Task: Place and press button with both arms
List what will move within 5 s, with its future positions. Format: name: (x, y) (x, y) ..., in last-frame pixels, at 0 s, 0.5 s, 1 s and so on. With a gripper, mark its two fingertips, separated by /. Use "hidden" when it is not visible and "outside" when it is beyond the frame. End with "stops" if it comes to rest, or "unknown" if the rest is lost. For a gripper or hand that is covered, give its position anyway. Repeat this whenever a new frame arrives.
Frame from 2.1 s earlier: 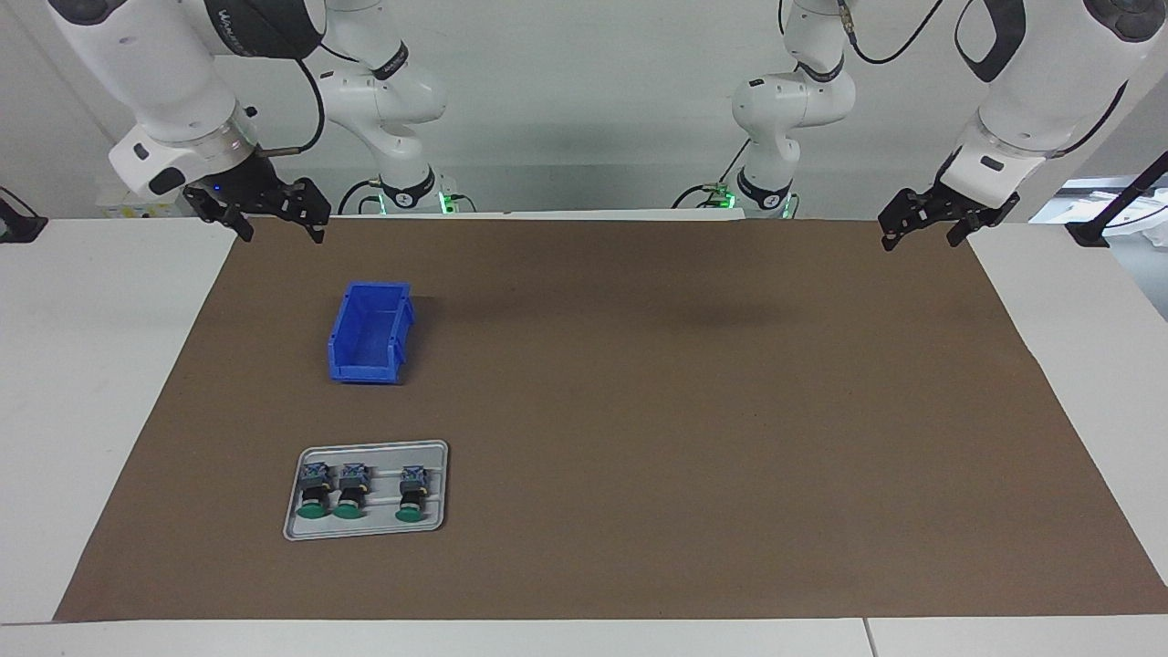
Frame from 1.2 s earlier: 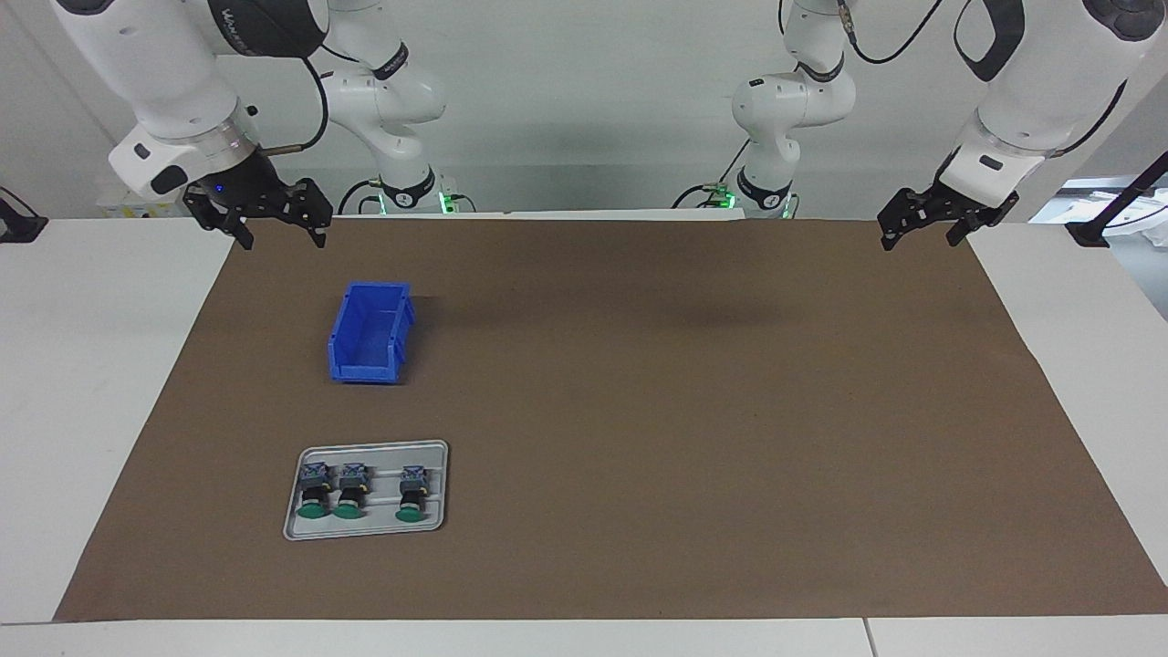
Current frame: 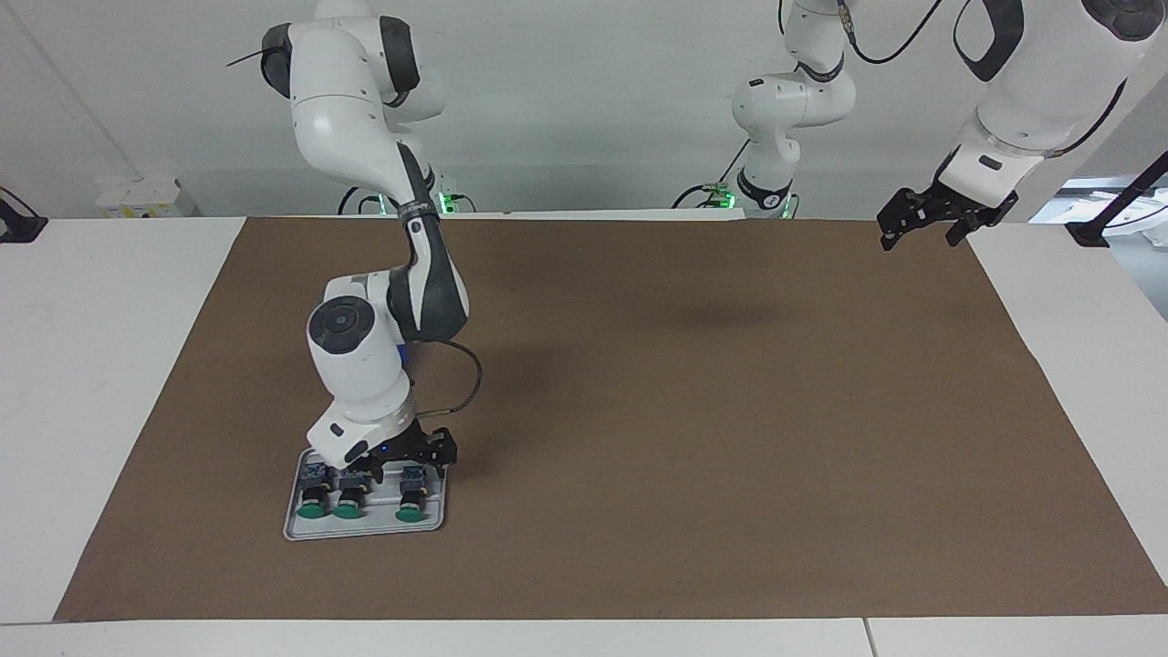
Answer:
green-capped push button: (412, 495) (412, 495) (412, 495) (411, 476) (474, 393) (540, 365) (580, 358) (602, 364) (606, 373) stops
robot's right gripper: (383, 479)/(439, 474) (386, 486)/(433, 482) (399, 487)/(423, 485) (400, 472)/(425, 469) (460, 378)/(484, 382) (554, 344)/(573, 354) (584, 345)/(594, 361) (607, 355)/(612, 372) (610, 365)/(615, 383) (611, 342)/(622, 382) (490, 310)/(513, 353)

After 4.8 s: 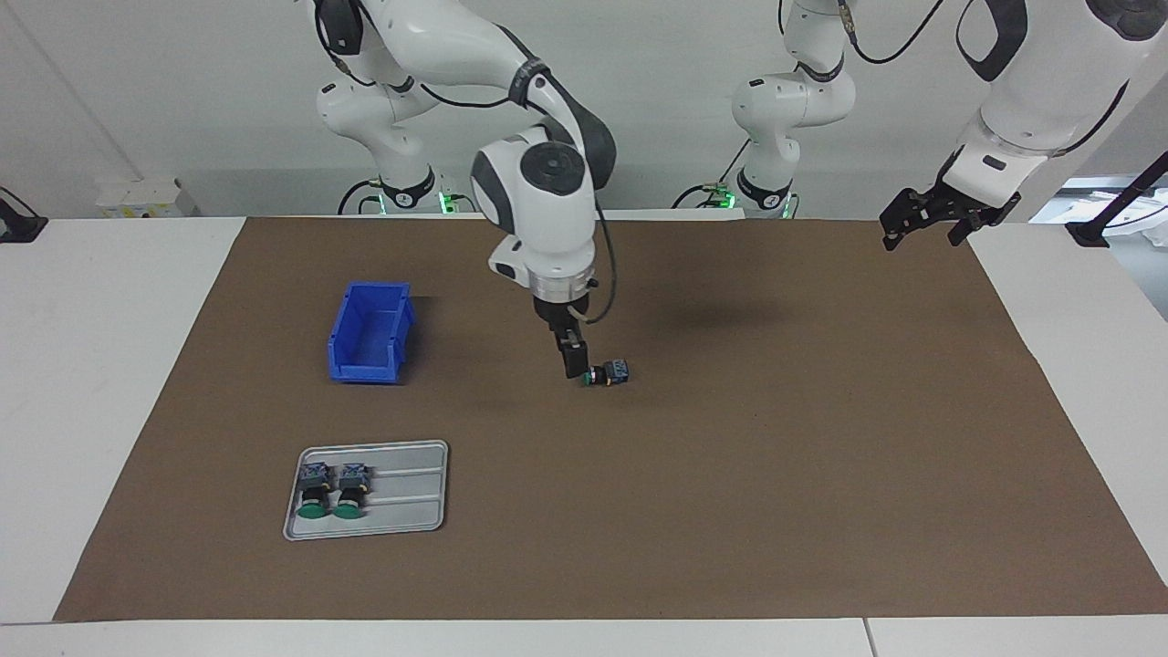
robot's left gripper: (892, 244)/(952, 239) (887, 247)/(945, 239) (882, 252)/(939, 242) (833, 263)/(883, 242) (773, 295)/(814, 264) (723, 316)/(752, 278) (672, 336)/(686, 293) (634, 352)/(641, 307) (607, 373)/(607, 329) (606, 387)/(598, 343) (602, 396)/(592, 353)
robot's right gripper: (555, 330)/(571, 374) (407, 277)/(440, 317) (277, 238)/(326, 264) (258, 229)/(318, 240) (242, 232)/(307, 237) (239, 233)/(305, 237) (248, 235)/(313, 238) stops

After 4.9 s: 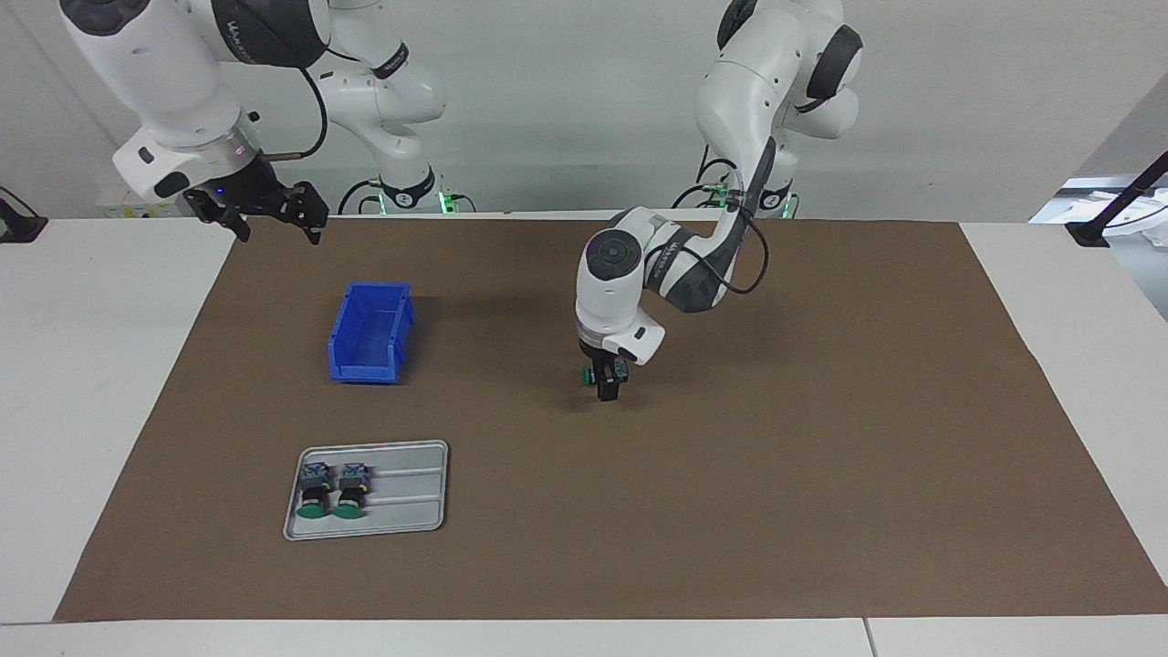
green-capped push button: (606, 374) (606, 374) (606, 374) (606, 374) (607, 374) (614, 368) (632, 357) (626, 360) (624, 369) (618, 370) (612, 365)
robot's left gripper: (604, 394)/(593, 352) (597, 395)/(588, 357) (596, 393)/(589, 364) (594, 387)/(590, 372) (593, 388)/(590, 373) (601, 386)/(597, 370) (619, 370)/(617, 353) (617, 369)/(616, 353) (612, 378)/(611, 362) (608, 379)/(607, 364) (599, 375)/(597, 359)

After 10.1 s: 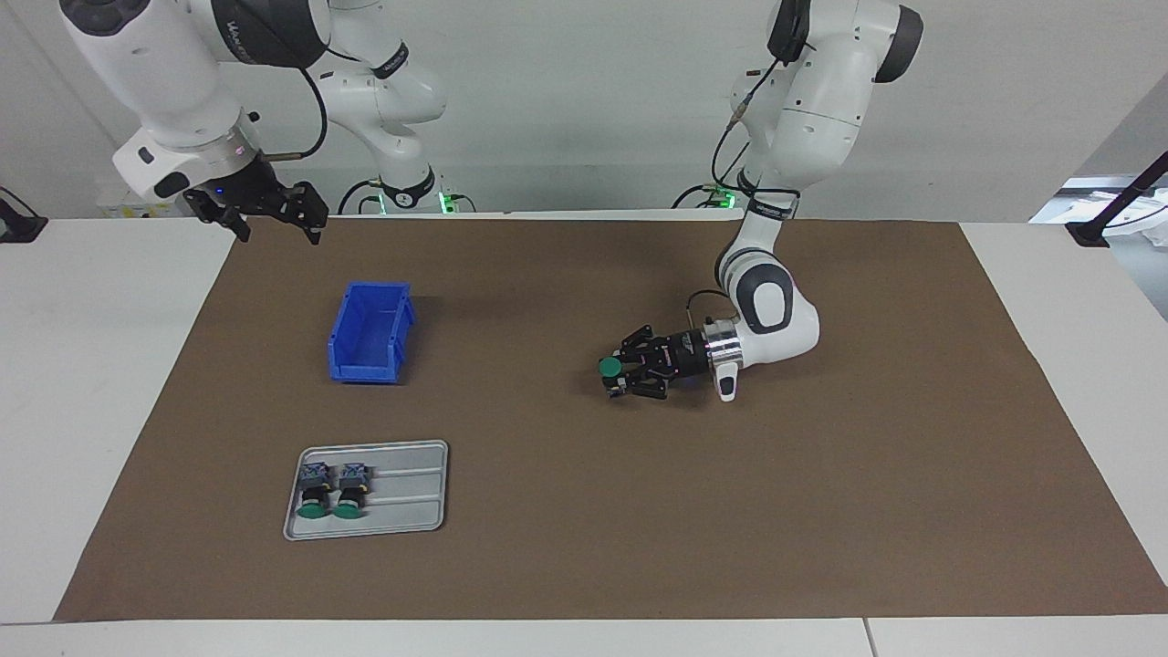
robot's left gripper: (605, 383)/(602, 368) (605, 383)/(602, 368) (604, 383)/(602, 368) (606, 384)/(603, 369) (616, 396)/(608, 358) (619, 398)/(610, 355) (635, 396)/(625, 354) (676, 385)/(668, 344) (723, 376)/(726, 342) (772, 369)/(792, 339) (810, 352)/(844, 327)

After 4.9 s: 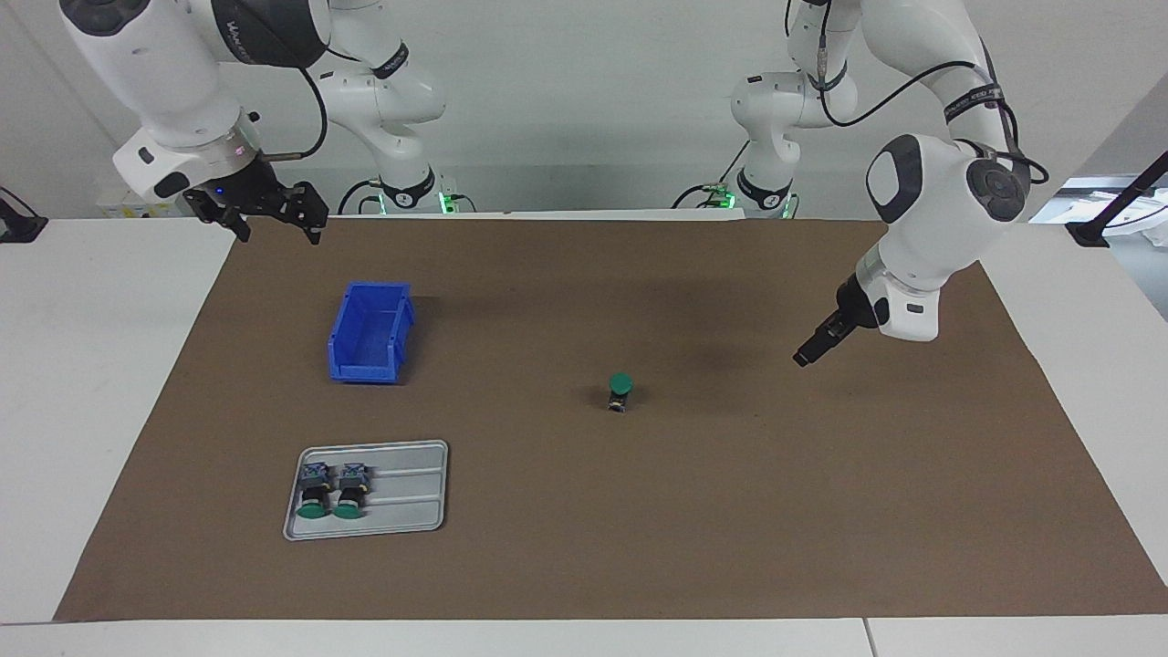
robot's left gripper: (802, 360)/(831, 332) (839, 330)/(885, 315) (853, 298)/(907, 291) (884, 248)/(942, 243) (888, 241)/(946, 236) (893, 240)/(951, 233) (906, 239)/(962, 231) (907, 237)/(964, 229) (900, 241)/(951, 233) (778, 293)/(790, 290) (674, 344)/(677, 343)

